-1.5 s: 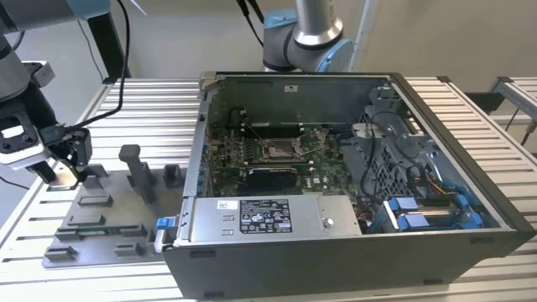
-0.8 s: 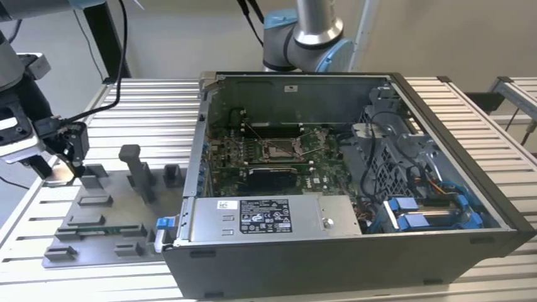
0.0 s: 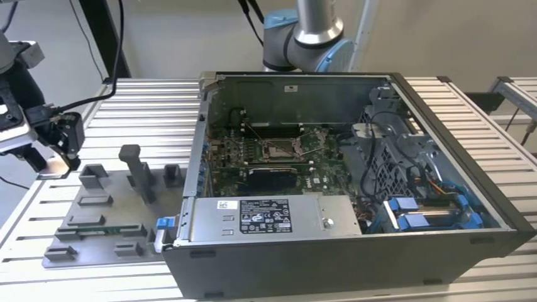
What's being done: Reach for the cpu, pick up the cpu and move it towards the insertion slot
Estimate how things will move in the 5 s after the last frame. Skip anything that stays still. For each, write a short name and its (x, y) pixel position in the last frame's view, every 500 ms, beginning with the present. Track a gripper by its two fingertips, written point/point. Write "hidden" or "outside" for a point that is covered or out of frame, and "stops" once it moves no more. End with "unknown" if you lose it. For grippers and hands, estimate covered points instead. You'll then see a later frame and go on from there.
square silver CPU: (55, 167) (51, 163) (48, 159) (44, 155) (41, 151) (38, 148) (35, 144) (33, 140) (29, 135) (25, 130) (22, 127)
gripper: (57, 165)/(57, 165) (55, 161)/(55, 161) (52, 157)/(52, 157) (49, 153)/(49, 153) (46, 149)/(46, 149) (44, 145)/(44, 145) (42, 141)/(42, 141) (39, 137)/(39, 137) (36, 133)/(36, 133) (32, 128)/(32, 128) (30, 125)/(30, 125)

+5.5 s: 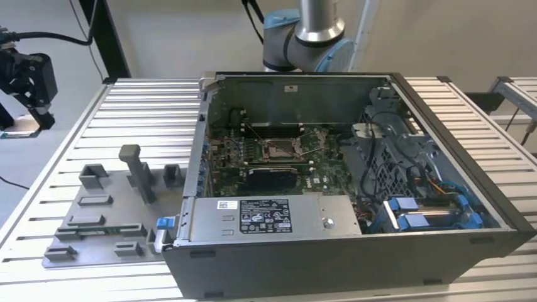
square silver CPU: (22, 127) (23, 127) (28, 127) (34, 127) (43, 126) (52, 126) (60, 126) (68, 125) (76, 125) (84, 125) (92, 125)
gripper: (30, 124)/(30, 124) (30, 124)/(30, 124) (34, 124)/(34, 124) (40, 124)/(40, 124) (50, 124)/(50, 124) (59, 124)/(59, 124) (67, 124)/(67, 124) (75, 124)/(75, 124) (83, 124)/(83, 124) (90, 124)/(90, 124) (98, 124)/(98, 124)

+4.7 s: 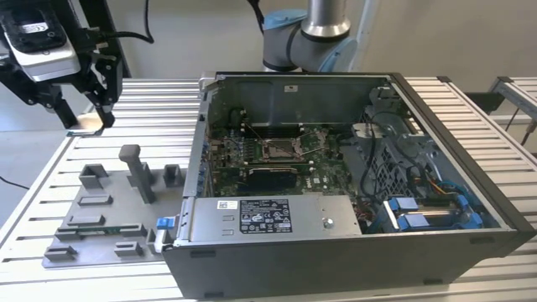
square silver CPU: (87, 125) (94, 124) (102, 124) (110, 124) (118, 124) (127, 123) (135, 123) (143, 122) (154, 122) (164, 122) (174, 122)
gripper: (94, 124)/(94, 124) (101, 124)/(101, 124) (109, 125)/(109, 125) (117, 125)/(117, 125) (125, 125)/(125, 125) (133, 125)/(133, 125) (142, 125)/(142, 125) (150, 125)/(150, 125) (159, 125)/(159, 125) (170, 125)/(170, 125) (178, 125)/(178, 125)

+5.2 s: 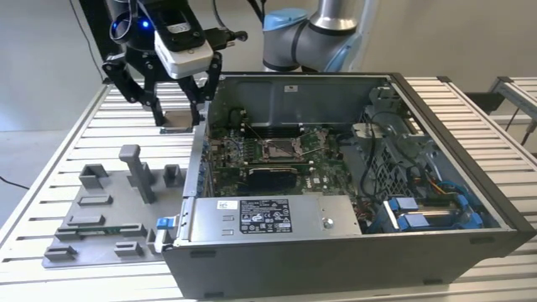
square silver CPU: (178, 122) (189, 121) (199, 121) (208, 120) (217, 120) (225, 120) (234, 119) (242, 119) (251, 119) (264, 118) (278, 118)
gripper: (183, 125)/(183, 125) (194, 125)/(194, 125) (204, 125)/(204, 125) (213, 125)/(213, 125) (221, 125)/(221, 125) (228, 125)/(228, 125) (236, 125)/(236, 125) (244, 125)/(244, 125) (253, 125)/(253, 125) (266, 125)/(266, 125) (278, 125)/(278, 125)

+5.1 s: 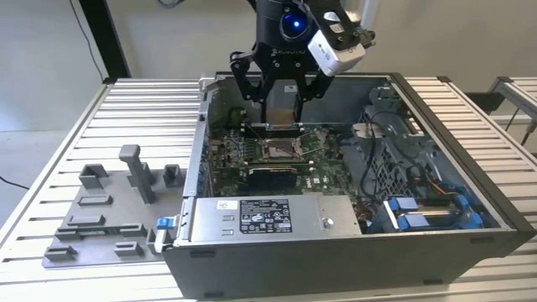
square silver CPU: (280, 118) (290, 118) (298, 117) (302, 117) (302, 117) (302, 116) (301, 114) (300, 112) (299, 110) (298, 108) (296, 106)
gripper: (281, 125)/(281, 125) (292, 125)/(292, 125) (300, 125)/(300, 125) (302, 125)/(302, 125) (302, 125)/(302, 125) (301, 123)/(301, 123) (301, 122)/(301, 122) (300, 119)/(300, 119) (299, 116)/(299, 116) (297, 114)/(297, 114) (295, 112)/(295, 112)

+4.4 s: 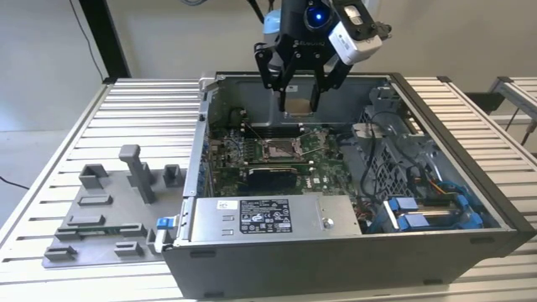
square silver CPU: (298, 108) (296, 106) (295, 104) (293, 102) (292, 100) (291, 96) (290, 93) (288, 89) (287, 86) (286, 83) (285, 81)
gripper: (298, 114)/(298, 114) (295, 112)/(295, 112) (294, 110)/(294, 110) (293, 107)/(293, 107) (292, 104)/(292, 104) (291, 101)/(291, 101) (290, 98)/(290, 98) (288, 94)/(288, 94) (287, 91)/(287, 91) (286, 87)/(286, 87) (286, 84)/(286, 84)

